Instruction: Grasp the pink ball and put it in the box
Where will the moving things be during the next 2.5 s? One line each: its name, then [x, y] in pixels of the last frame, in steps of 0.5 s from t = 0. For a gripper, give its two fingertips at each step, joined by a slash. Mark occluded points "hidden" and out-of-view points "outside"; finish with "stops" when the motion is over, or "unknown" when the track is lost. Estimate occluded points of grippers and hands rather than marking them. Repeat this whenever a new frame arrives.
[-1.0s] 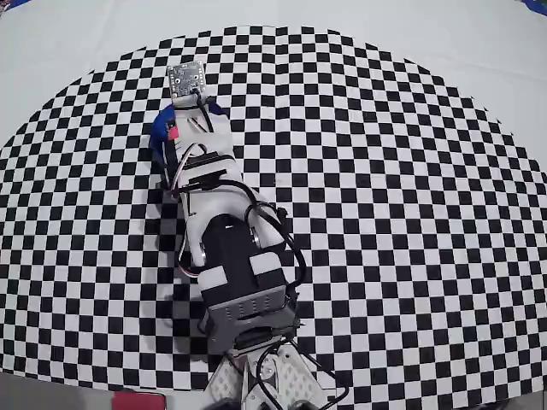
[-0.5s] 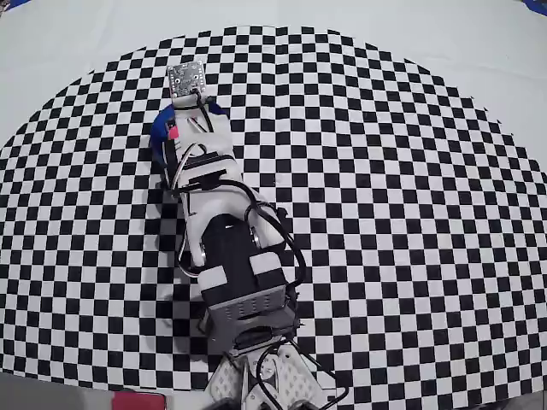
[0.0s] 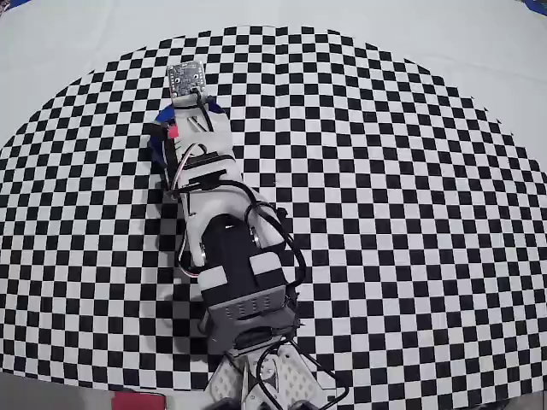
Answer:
gripper: [196, 87]/[165, 96] [190, 62]/[169, 61] [252, 64]/[252, 63] [280, 150]/[279, 149] [277, 181]/[277, 181] [275, 183]/[275, 182]

